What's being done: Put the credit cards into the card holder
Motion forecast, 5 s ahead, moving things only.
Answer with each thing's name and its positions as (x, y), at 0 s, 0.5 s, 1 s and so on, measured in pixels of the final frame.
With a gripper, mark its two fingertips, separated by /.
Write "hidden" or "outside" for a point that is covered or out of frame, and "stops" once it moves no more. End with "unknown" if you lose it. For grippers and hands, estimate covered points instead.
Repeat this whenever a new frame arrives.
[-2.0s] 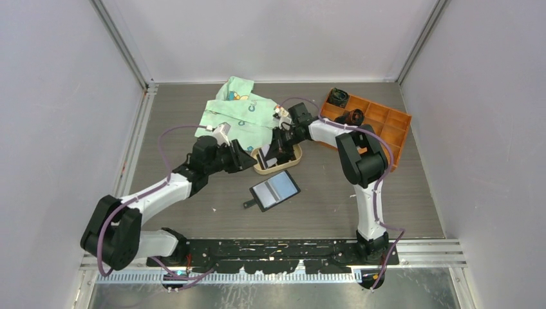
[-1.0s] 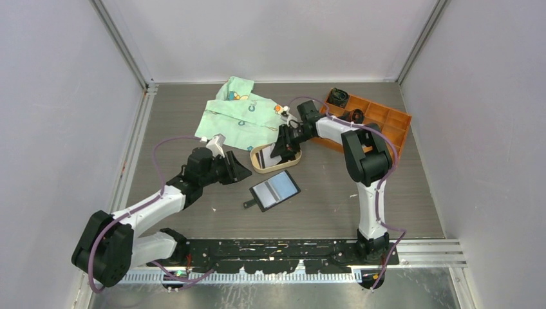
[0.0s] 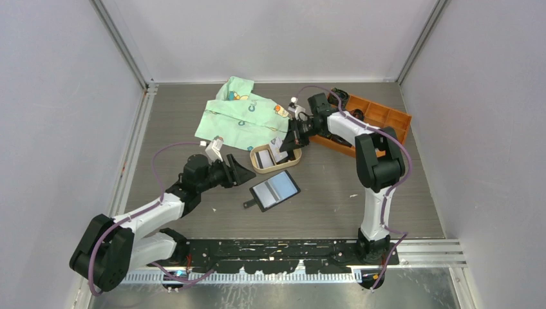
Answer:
white patterned credit card: (277, 149) (276, 141) (273, 141) (271, 142) (271, 161) (275, 171) (274, 173) (278, 178) (282, 183) (284, 187) (280, 187)
robot's left gripper: (247, 175)/(255, 173) (250, 162)/(256, 163) (265, 152)/(268, 155) (275, 153)/(275, 153) (273, 171)/(273, 171) (275, 181)/(275, 181) (270, 179)/(273, 185) (243, 187)/(254, 192) (239, 198)/(249, 195) (241, 201)/(248, 197) (242, 203)/(250, 198)
robot's right gripper: (280, 151)/(281, 151) (280, 143)/(280, 143) (279, 142)/(279, 142) (276, 147)/(276, 147) (284, 165)/(283, 153) (280, 167)/(279, 163) (278, 165)/(278, 165) (282, 172)/(282, 172) (285, 178)/(285, 178) stops

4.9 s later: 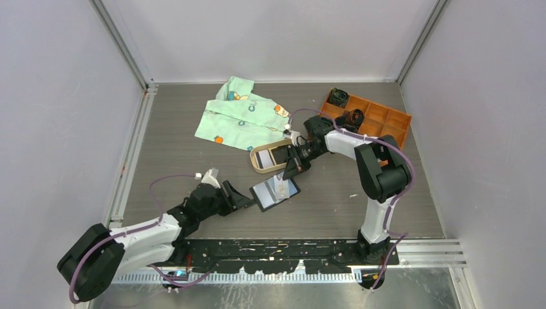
robot's left gripper: (241, 203)/(249, 199) (252, 196)/(258, 193) (252, 192)/(257, 191) (254, 190)/(259, 189) (257, 189)/(261, 188) (251, 187)/(258, 187) (277, 195)/(283, 197) (292, 194)/(298, 196) (291, 194)/(297, 196) (288, 194)/(294, 196) (284, 194)/(294, 196)

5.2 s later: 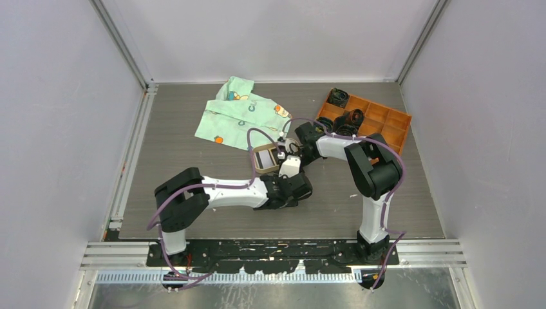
robot's left gripper: (282, 193)/(292, 195) (276, 192)/(286, 194) (254, 194)/(266, 198) (247, 199)/(253, 200) (253, 202)/(260, 203) (256, 202)/(263, 203) (256, 196)/(265, 198) (249, 180)/(265, 184) (245, 163)/(265, 168) (242, 145)/(252, 142) (241, 161)/(253, 158)
robot's right gripper: (277, 185)/(280, 186) (280, 184)/(283, 184) (286, 184)/(286, 184) (281, 191)/(282, 191) (277, 191)/(277, 191) (273, 193)/(273, 193) (274, 187)/(275, 186) (290, 154)/(296, 147) (278, 138)/(290, 129) (269, 137)/(277, 137) (266, 152)/(274, 152)

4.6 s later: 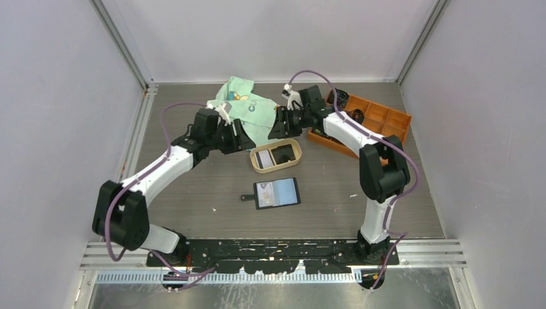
robot's left gripper: (245, 148)/(255, 145) (241, 163)/(253, 160) (242, 167)/(253, 164) (243, 169)/(254, 166) (245, 170)/(255, 167) (245, 170)/(255, 167) (246, 169)/(256, 167) (246, 169)/(254, 167) stops
robot's right gripper: (268, 138)/(277, 138) (266, 153)/(273, 153) (264, 156)/(270, 157) (263, 157)/(269, 157) (259, 155)/(263, 156) (263, 155)/(269, 155) (261, 157)/(267, 157) (259, 157)/(264, 158) (254, 157)/(259, 158) (260, 156)/(267, 156) (255, 158)/(262, 159)

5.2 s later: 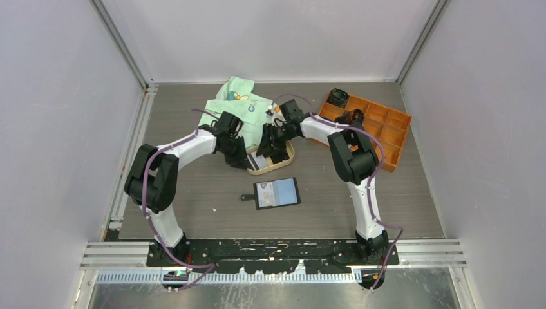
gray credit card with black stripe: (258, 160) (261, 161) (265, 163) (268, 163) (271, 162) (269, 162) (265, 163) stops
robot's right gripper: (256, 156)/(262, 157) (255, 152)/(259, 154) (250, 156)/(253, 157) (252, 159)/(258, 160) (255, 160)/(260, 160) (264, 157)/(267, 157) (266, 158)/(270, 160) (264, 163)/(271, 163) (261, 160)/(265, 161) (258, 158)/(261, 159) (257, 158)/(260, 159)

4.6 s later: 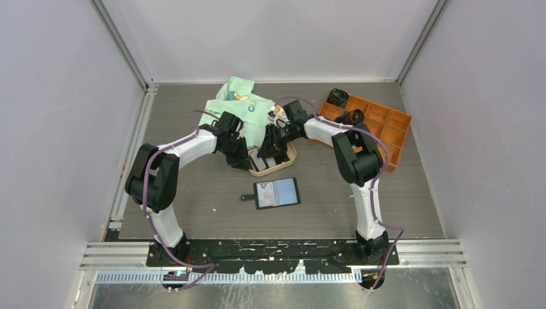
robot's left gripper: (250, 169)/(252, 168) (250, 169)/(253, 168) (251, 169)/(253, 168) (251, 167)/(256, 165) (242, 145)/(250, 145) (226, 149)/(243, 156) (228, 149)/(244, 157) (229, 150)/(245, 157) stops
robot's right gripper: (257, 157)/(261, 159) (255, 161)/(257, 161) (257, 164)/(261, 165) (260, 164)/(260, 165) (265, 158)/(266, 159) (264, 158)/(266, 158) (264, 158)/(267, 159) (269, 158)/(272, 159) (274, 156)/(274, 156) stops

